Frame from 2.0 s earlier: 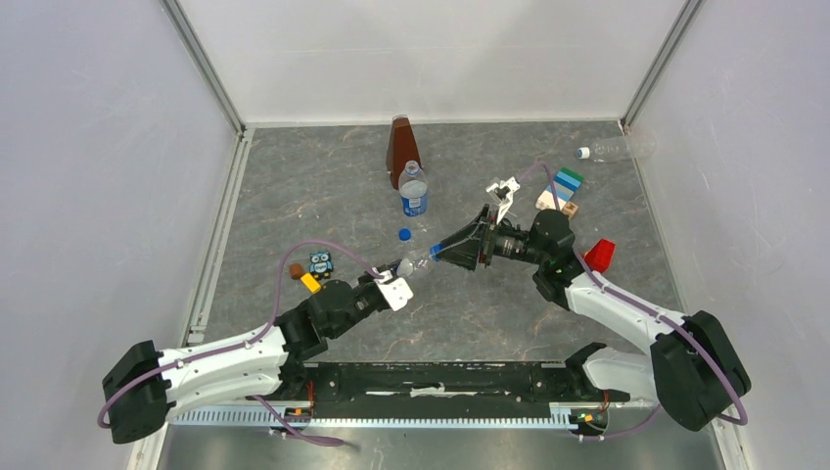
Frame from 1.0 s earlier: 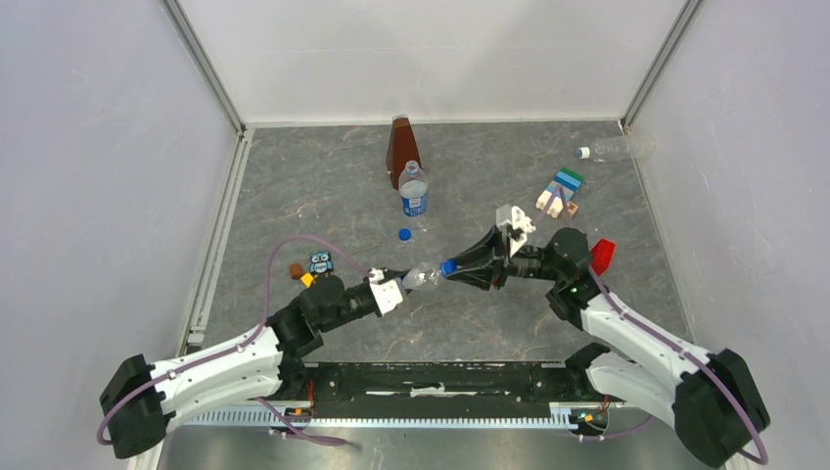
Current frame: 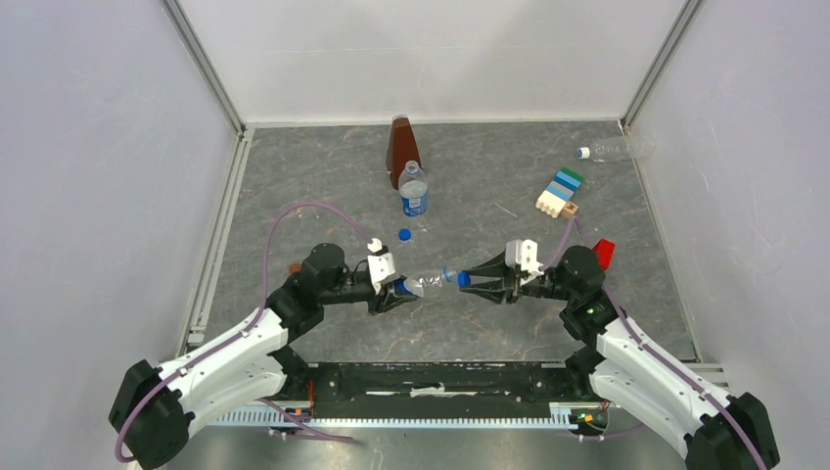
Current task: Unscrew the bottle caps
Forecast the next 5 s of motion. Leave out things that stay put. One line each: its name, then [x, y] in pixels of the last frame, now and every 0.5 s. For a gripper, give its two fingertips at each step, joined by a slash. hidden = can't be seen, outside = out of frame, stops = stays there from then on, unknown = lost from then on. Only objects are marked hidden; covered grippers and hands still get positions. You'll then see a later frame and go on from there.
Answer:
Pepsi bottle with blue label: [424, 283] [404, 262] [387, 252] [382, 251] [383, 252] [383, 252] [386, 253] [398, 258] [406, 261] stops
blue bottle cap: [464, 279] [456, 253] [448, 245] hidden hidden [438, 239] stops
robot's left gripper: [414, 284]/[416, 296] [397, 263]/[403, 274] [379, 252]/[387, 261] [377, 251]/[386, 260] [379, 253]/[387, 262] [380, 252]/[387, 261] [382, 254]/[390, 263] [392, 260]/[399, 270] [399, 264]/[405, 274] [407, 266]/[412, 276] [408, 266]/[413, 277]
robot's right gripper: [461, 284]/[462, 273] [456, 261]/[459, 252] [445, 243]/[451, 239] [444, 249]/[451, 247] [439, 236]/[446, 234] [435, 236]/[446, 233] [437, 238]/[450, 232] [442, 236]/[448, 225] [439, 250]/[443, 234] [432, 251]/[437, 237] [429, 252]/[432, 242]

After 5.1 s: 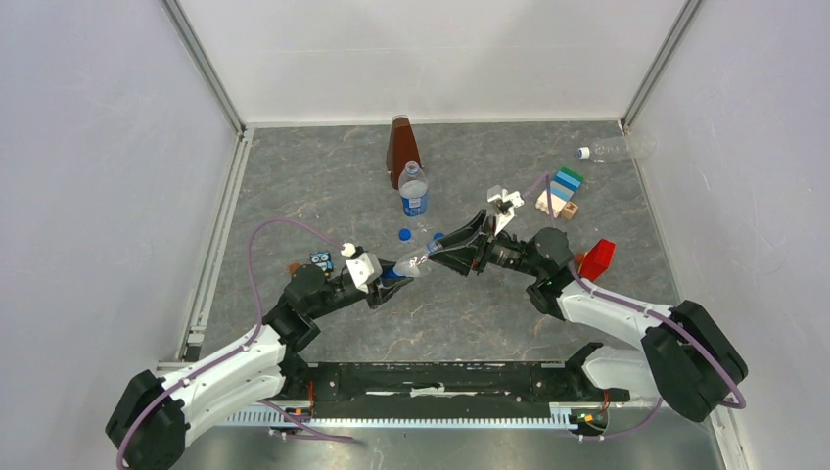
Pepsi bottle with blue label: [410, 265] [410, 265] [415, 264] [441, 242] [457, 216] [454, 199] [449, 196] [445, 194] stops
robot's left gripper: [408, 266]/[413, 277] [408, 265]/[413, 276] [403, 253]/[418, 285] [387, 241]/[410, 273] [385, 242]/[409, 272] stops
robot's right gripper: [429, 253]/[431, 243] [427, 253]/[429, 245] [430, 248]/[434, 241] [459, 225]/[468, 218] [465, 189]/[475, 183] [457, 181]/[468, 176] [452, 175]/[462, 170] [447, 174]/[458, 168] [444, 175]/[458, 168] [442, 176]/[458, 168] [444, 181]/[467, 167]

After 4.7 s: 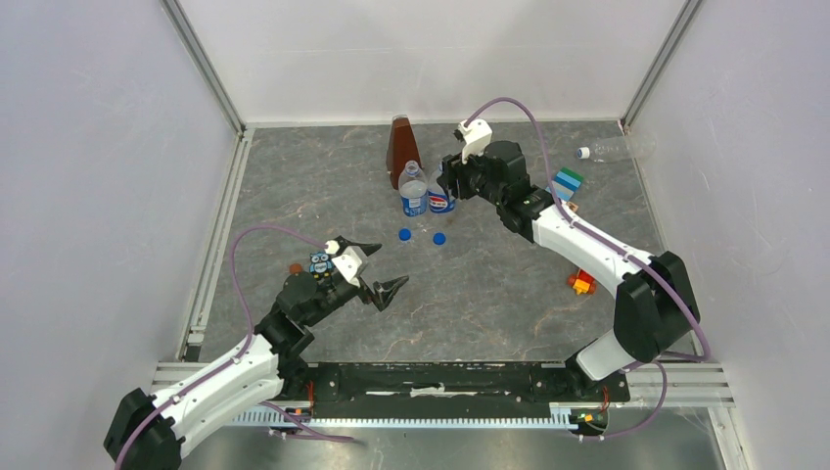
clear unlabeled plastic bottle: [616, 149] [616, 149] [616, 149] [616, 149] [616, 149] [616, 149] [616, 149] [616, 149] [616, 151] [616, 152] [611, 128]
robot's right gripper: [440, 178]/[460, 167] [458, 189]/[484, 172] [543, 130]/[583, 130] [608, 115]/[635, 133] [593, 128]/[614, 148] [598, 133]/[615, 155] [601, 141]/[615, 162] [601, 141]/[615, 161] [603, 141]/[616, 159] [601, 151]/[616, 167] [594, 121]/[613, 133]

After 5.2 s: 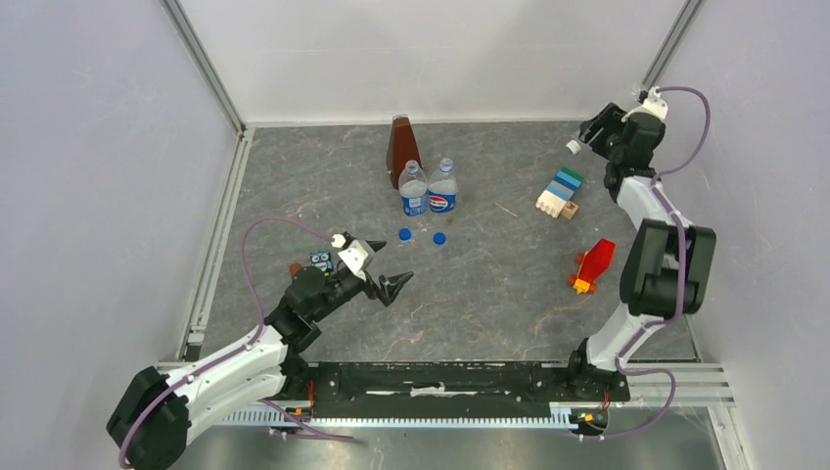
clear unlabeled plastic bottle: [610, 121] [579, 132] [508, 198] [448, 250] [431, 264] [425, 268] [420, 273] [415, 274] [408, 272] stops
white bottle cap: [573, 147] [551, 184] [511, 250] [476, 297] [456, 307] [450, 310] [447, 314] [445, 312] [448, 301] [452, 292] [452, 290]
robot's left gripper: [387, 244]/[412, 271] [383, 239]/[409, 267] [388, 243]/[412, 273] [400, 247]/[420, 278] [402, 247]/[420, 278] [408, 248]/[423, 282] [413, 246]/[425, 275] [415, 250]/[424, 273] [396, 249]/[408, 271] [387, 246]/[400, 269] [386, 246]/[399, 269]
robot's right gripper: [586, 125]/[606, 136] [558, 158]/[581, 152] [504, 233]/[516, 208] [463, 286]/[465, 258] [443, 301]/[443, 273] [437, 302]/[437, 275] [435, 309]/[433, 282] [435, 308]/[432, 281] [431, 297]/[433, 262] [433, 300]/[432, 268] [432, 295]/[432, 282]

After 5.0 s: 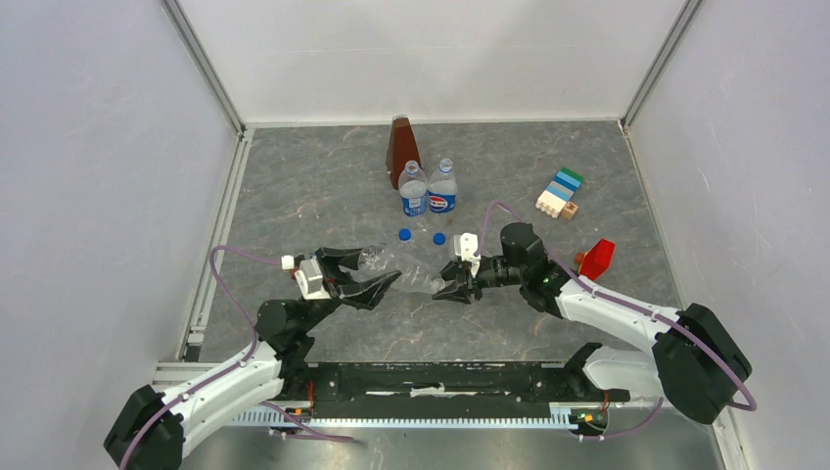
clear unlabeled plastic bottle: [402, 271] [410, 278] [417, 285] [425, 292] [430, 296] [432, 293] [420, 275] stops
white bottle cap: [451, 290] [456, 293] [462, 296] [467, 299] [469, 301] [469, 297] [452, 263] [446, 252] stops
robot's left gripper: [386, 246]/[399, 269] [373, 237]/[399, 265] [386, 247]/[408, 279] [408, 271]/[420, 303] [418, 285]/[427, 315] [422, 289]/[428, 313] [410, 270]/[420, 293] stops
robot's right gripper: [432, 295]/[432, 282] [451, 286]/[453, 274] [463, 296]/[466, 284] [461, 303]/[462, 290] [459, 302]/[459, 288] [458, 299]/[459, 286] [449, 273]/[462, 244] [452, 258]/[461, 234] [448, 259]/[451, 240] [447, 260]/[451, 241] [447, 257]/[449, 247]

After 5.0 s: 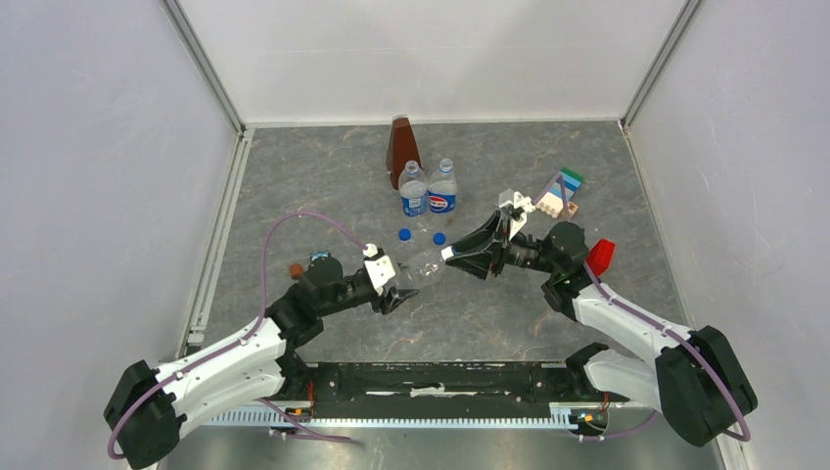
clear unlabeled plastic bottle: [418, 270] [418, 271] [419, 273] [417, 273] [412, 279] [411, 280] [411, 280] [411, 280] [411, 280] [411, 282] [415, 296]
white bottle cap: [447, 253] [447, 254] [444, 257] [443, 258] [439, 266] [438, 270] [438, 270] [438, 269] [438, 269] [438, 271] [443, 287]
robot's left gripper: [410, 268]/[419, 290] [410, 267]/[420, 291] [419, 267]/[430, 291] [420, 273]/[427, 287] [412, 277]/[418, 293] [411, 279]/[417, 295] [410, 279]/[417, 295] [411, 279]/[418, 295] [411, 278]/[417, 295] [410, 279]/[416, 295] [417, 296]/[421, 312]
robot's right gripper: [447, 258]/[449, 246] [448, 256]/[449, 249] [445, 260]/[446, 252] [442, 259]/[444, 250] [446, 268]/[448, 255] [443, 273]/[444, 263] [442, 272]/[442, 264] [440, 275]/[441, 265] [441, 272]/[443, 258] [442, 272]/[442, 264] [445, 291]/[444, 280]

